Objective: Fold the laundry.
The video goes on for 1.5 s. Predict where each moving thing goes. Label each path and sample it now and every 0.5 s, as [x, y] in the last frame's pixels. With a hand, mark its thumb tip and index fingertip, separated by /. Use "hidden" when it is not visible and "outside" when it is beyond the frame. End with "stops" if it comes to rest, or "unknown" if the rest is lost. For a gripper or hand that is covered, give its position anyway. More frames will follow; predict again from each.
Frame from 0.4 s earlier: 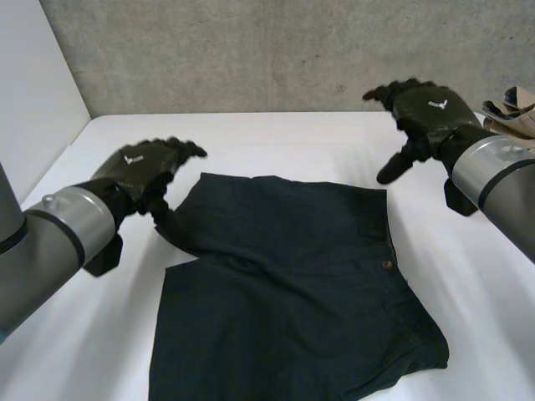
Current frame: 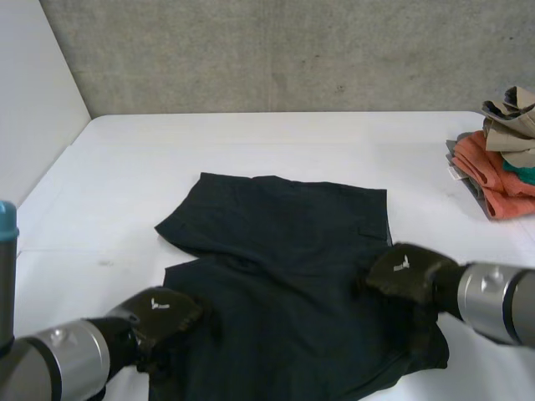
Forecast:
dark green shorts: [286, 294] [286, 294] [271, 277] [269, 270]
left robot hand: [171, 394]/[217, 334] [170, 399]/[213, 334] [178, 395]/[222, 324] [186, 392]/[217, 333]
right robot hand: [415, 353]/[354, 291] [405, 359]/[377, 327] [377, 284]/[354, 255] [385, 269]/[368, 242]

